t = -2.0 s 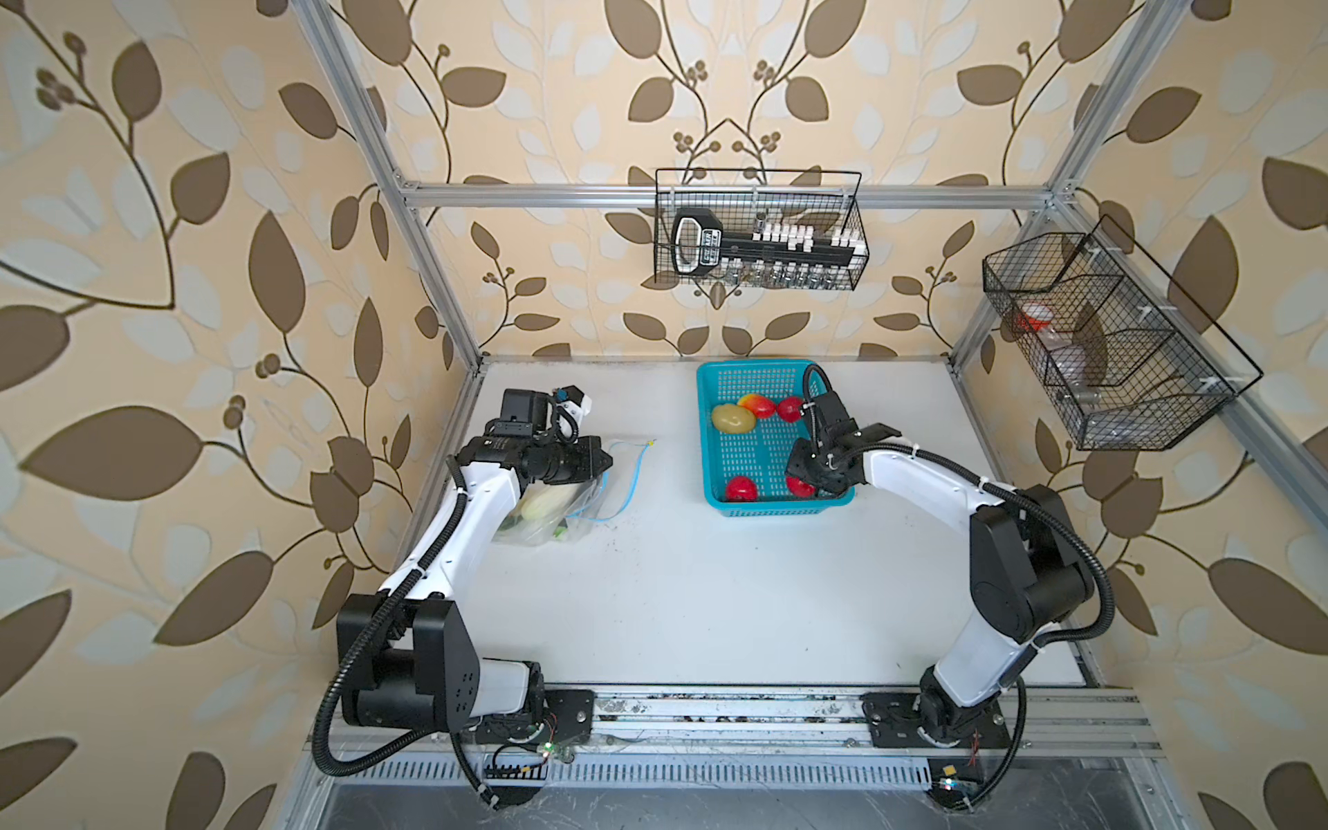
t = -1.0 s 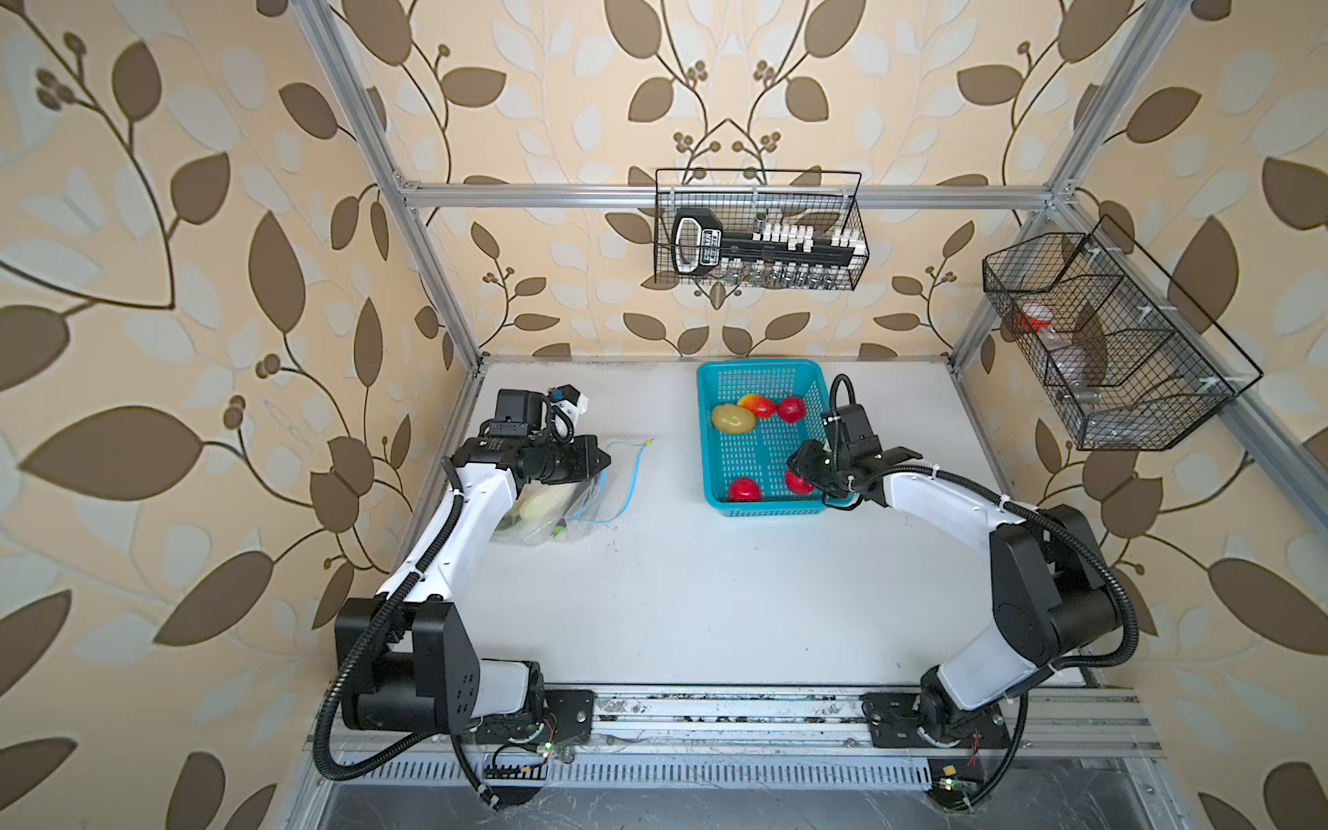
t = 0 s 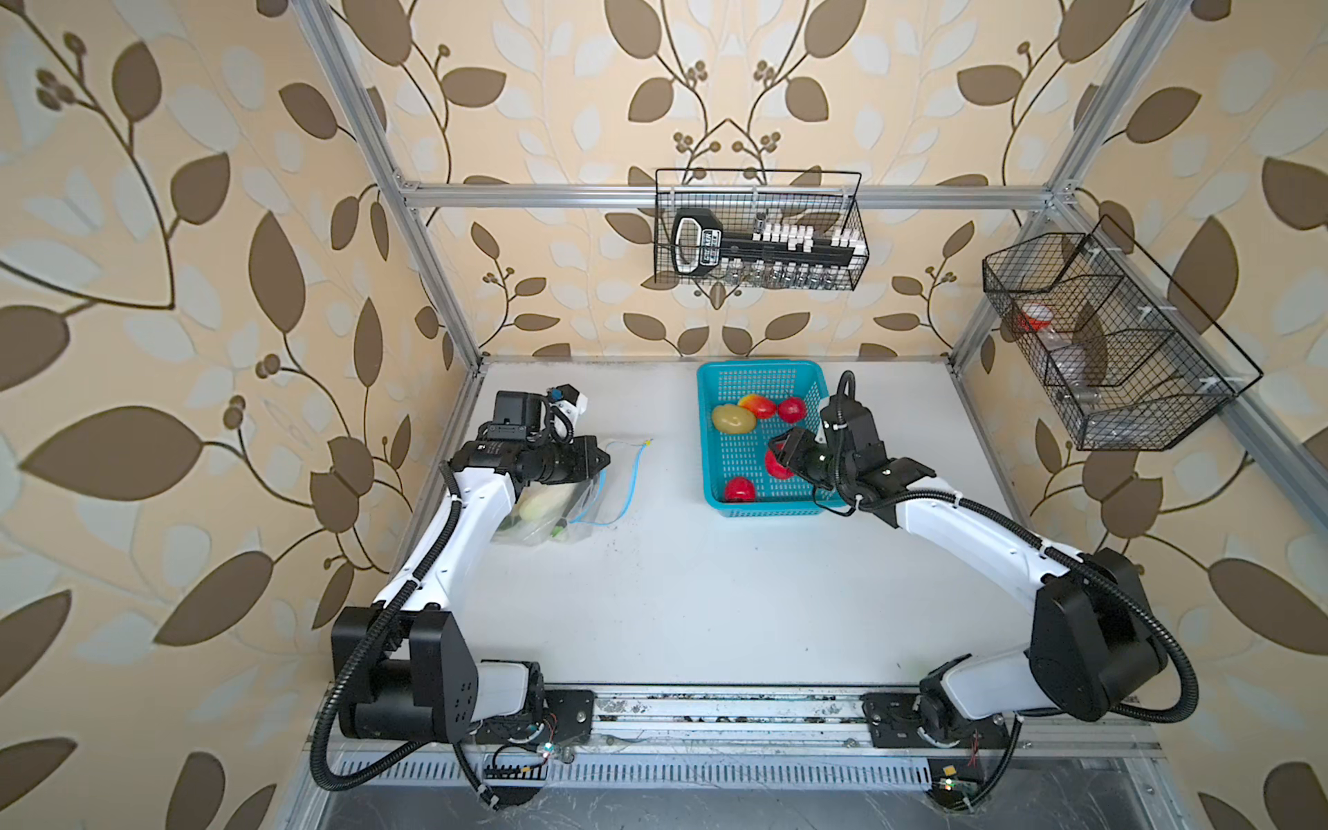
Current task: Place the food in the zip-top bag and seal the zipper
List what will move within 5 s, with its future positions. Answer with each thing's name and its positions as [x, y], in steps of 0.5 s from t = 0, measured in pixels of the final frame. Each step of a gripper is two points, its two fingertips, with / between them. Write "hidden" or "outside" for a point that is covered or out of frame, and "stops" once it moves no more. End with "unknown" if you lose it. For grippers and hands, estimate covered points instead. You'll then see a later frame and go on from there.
red tomato: [782, 461] [764, 454] [734, 460] [700, 468] [670, 472] [639, 473] [620, 481] [608, 483] [594, 481] [586, 493] [584, 498]
right gripper: [770, 444]/[786, 469] [751, 436]/[766, 463] [723, 443]/[736, 469] [688, 450]/[702, 474] [657, 454]/[671, 476] [627, 453]/[639, 476] [608, 462]/[620, 485] [598, 463]/[607, 487] [588, 461]/[592, 486] stops

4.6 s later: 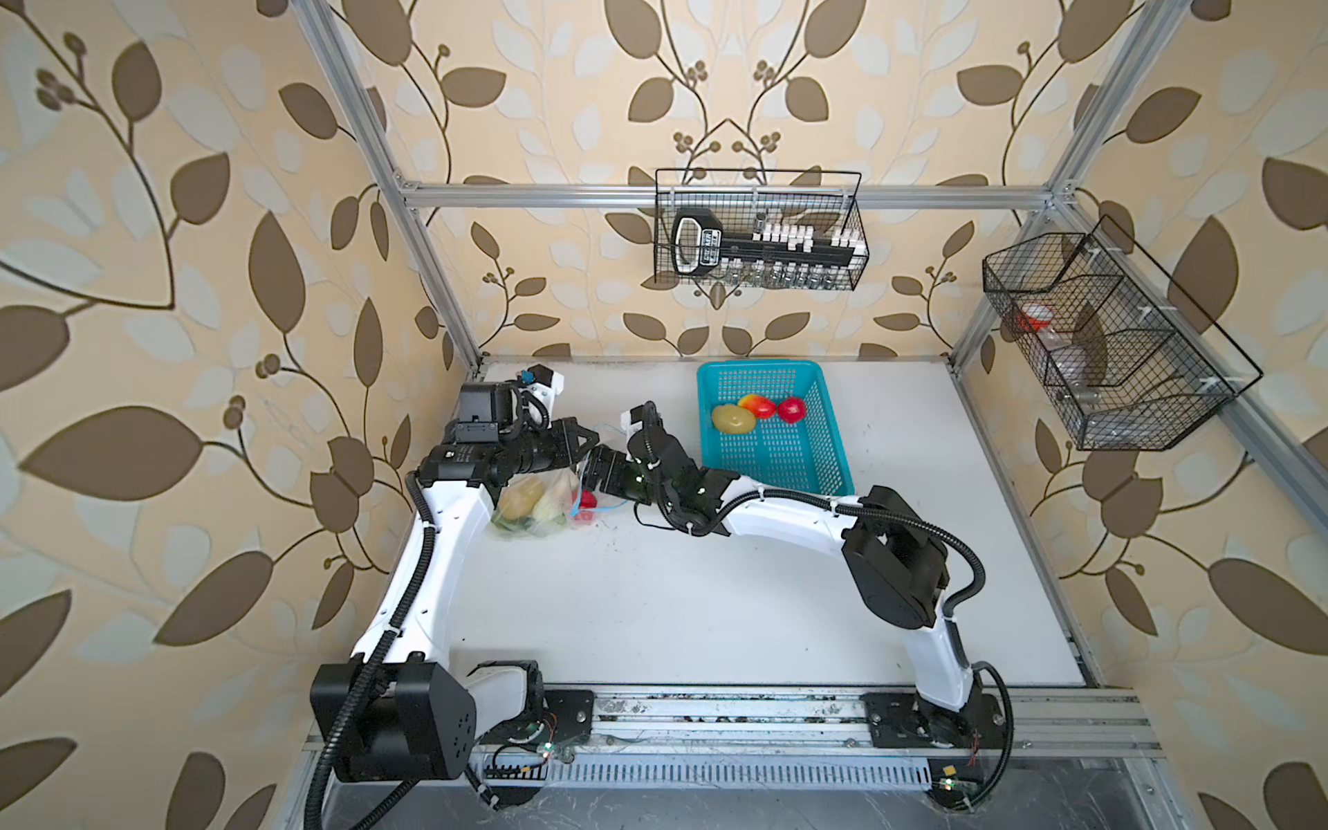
right gripper: [587, 452]/[585, 488] [590, 452]/[595, 484] [602, 451]/[616, 480] [635, 439]/[651, 469] [671, 439]/[686, 467] [692, 443]/[702, 471] [708, 448]/[713, 476] [724, 452]/[724, 481] [728, 456]/[730, 483] [730, 469]/[733, 494] [729, 470]/[733, 495]

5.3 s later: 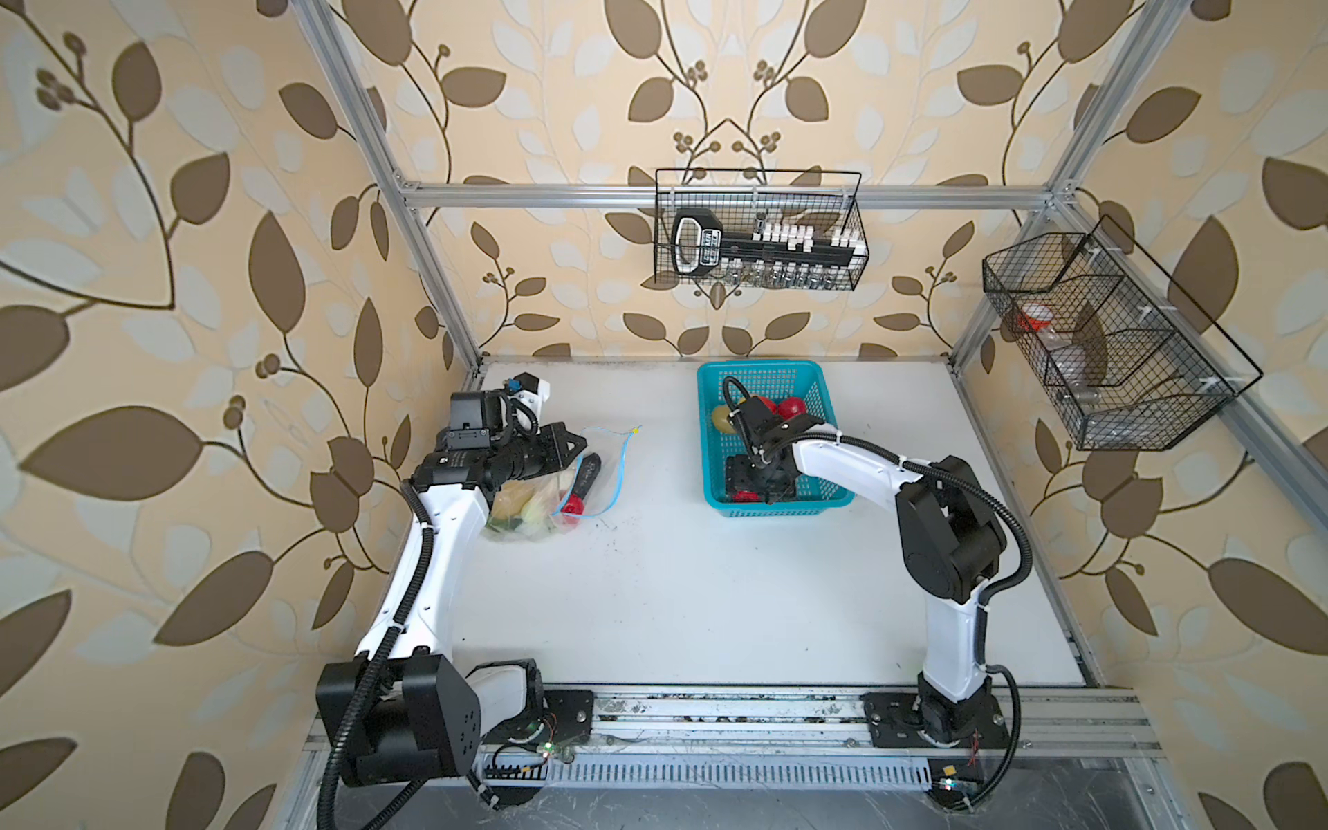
red tomato: [745, 490] [749, 490] [756, 491] [762, 489] [765, 478] [762, 456] [754, 450] [735, 452] [711, 456] [673, 468] [642, 476]
right gripper: [728, 471]/[733, 496] [735, 475]/[739, 496] [743, 477]/[751, 497] [750, 476]/[764, 496] [751, 463]/[772, 484] [750, 441]/[768, 464] [741, 436]/[758, 459] [723, 438]/[739, 461] [701, 444]/[713, 468] [663, 456]/[675, 479] [632, 464]/[644, 486]

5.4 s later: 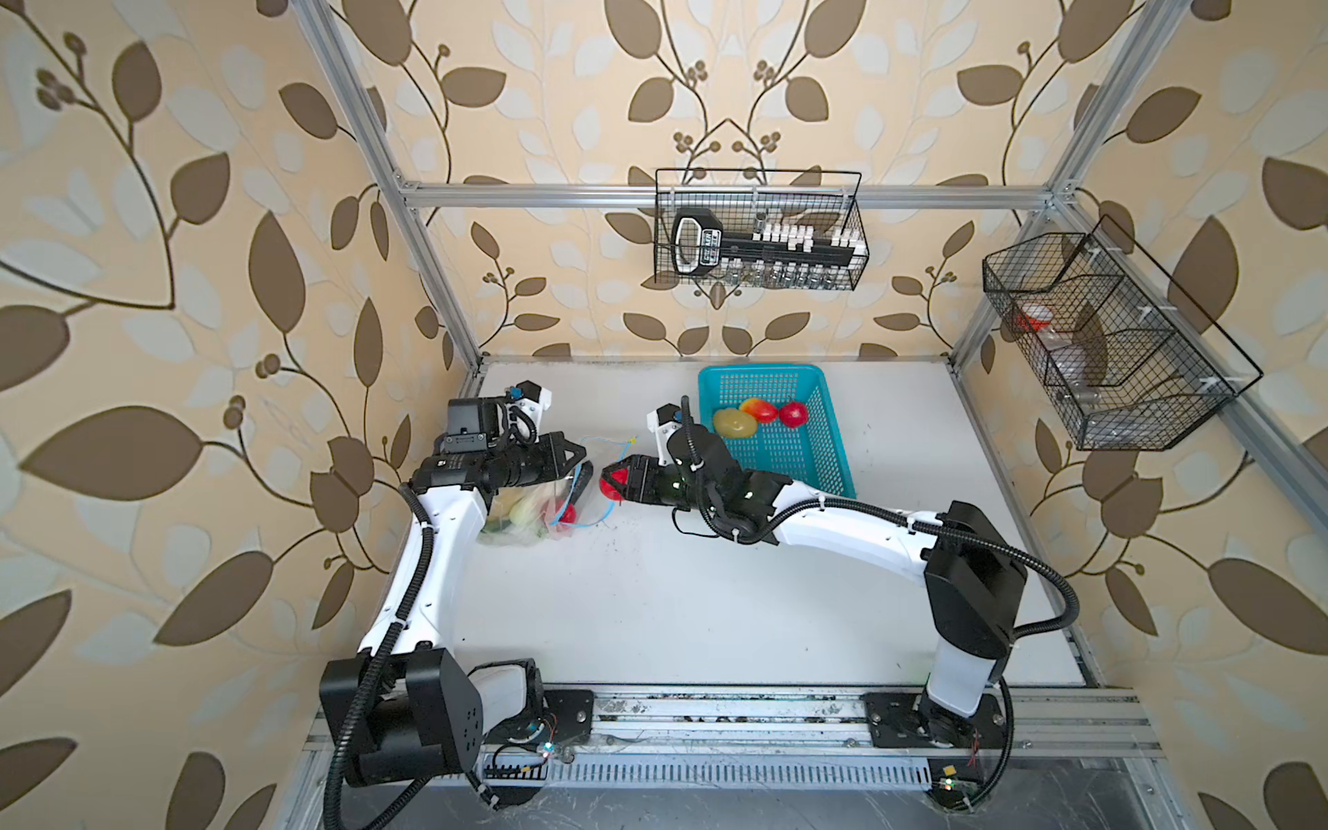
red tomato: [616, 483] [598, 480] [587, 478] [573, 486] [550, 506] [528, 532] stops
right gripper: [606, 471]/[618, 492] [589, 467]/[600, 488] [581, 463]/[589, 485] [574, 464]/[581, 489] [571, 458]/[578, 490] [575, 452]/[581, 487] [586, 448]/[596, 478] [607, 442]/[621, 469] [647, 438]/[660, 463] [695, 419]/[703, 442] [715, 400]/[716, 425]

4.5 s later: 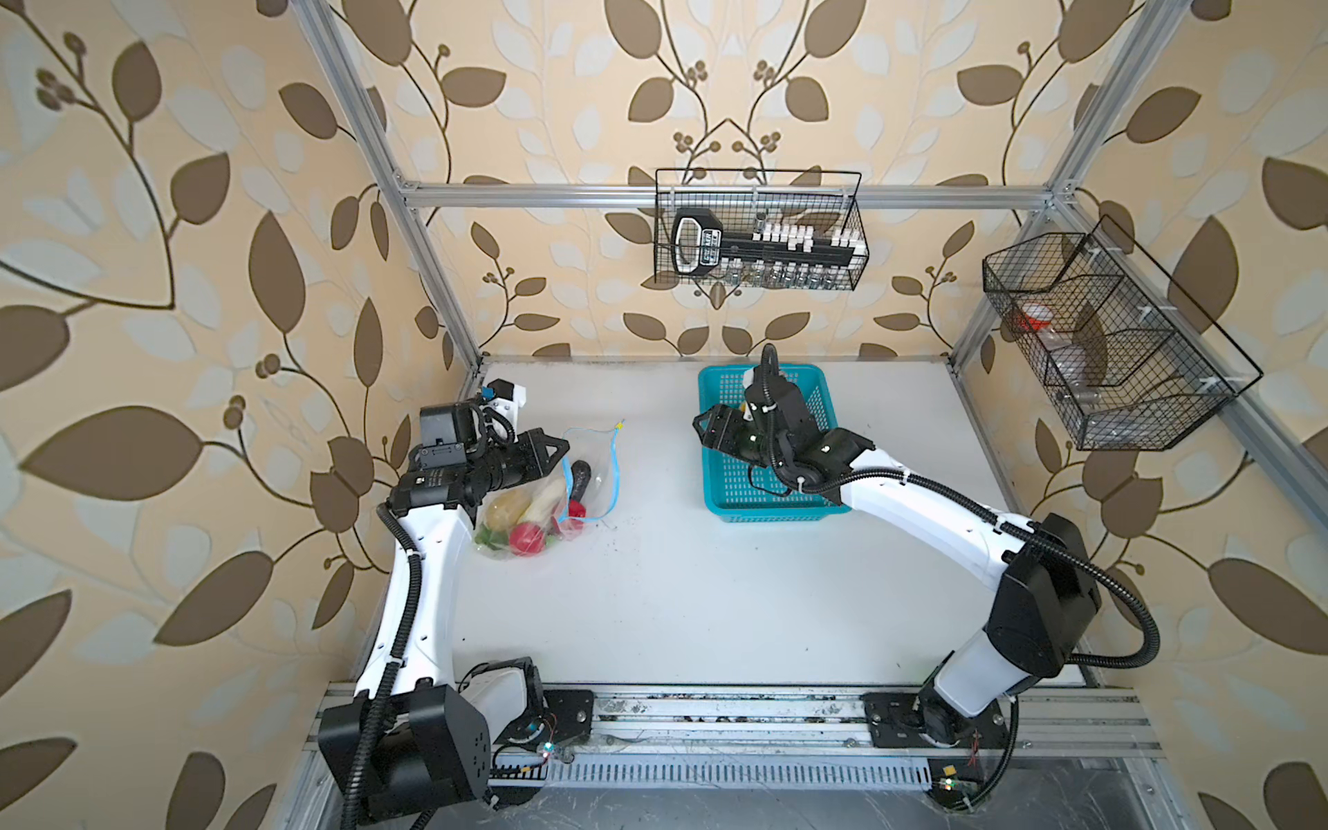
right gripper: [695, 419]/[703, 442] [715, 400]/[716, 425] [735, 391]/[733, 417] [750, 396]/[749, 422] [755, 398]/[757, 423] [761, 399]/[765, 423] [761, 400]/[768, 423] [764, 400]/[770, 423] [767, 400]/[773, 423] [771, 403]/[776, 425] [775, 407]/[777, 430]

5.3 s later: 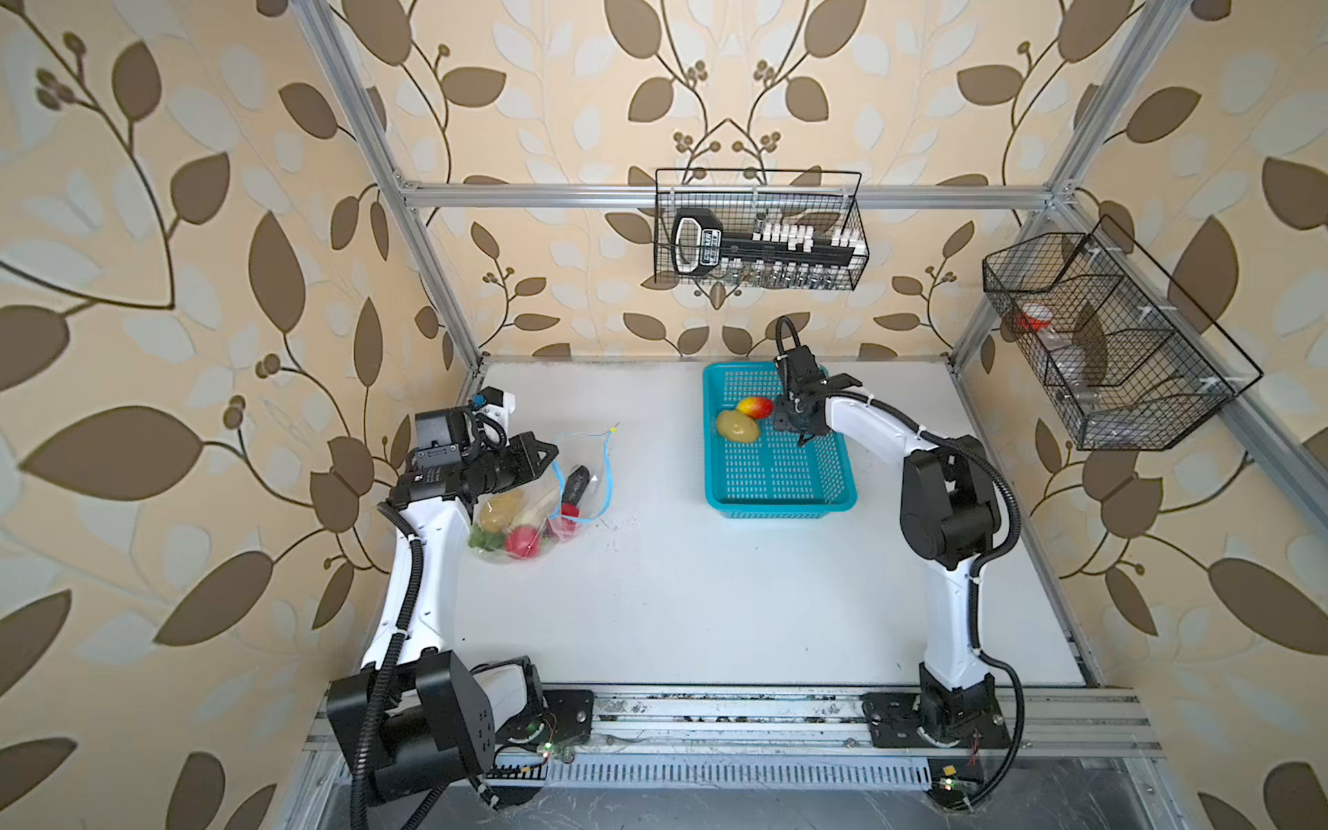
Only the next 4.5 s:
dark red apple: hidden hidden [766, 427] [762, 432] [739, 440] [709, 441] [675, 452] [634, 462] [602, 473] [583, 475]
right gripper: [778, 409]/[778, 430] [774, 413]/[772, 435] [761, 418]/[759, 441] [752, 423]/[755, 448] [728, 434]/[735, 459] [695, 439]/[707, 462] [659, 452]/[673, 475] [619, 465]/[636, 487] [586, 475]/[603, 498] [571, 475]/[583, 498]

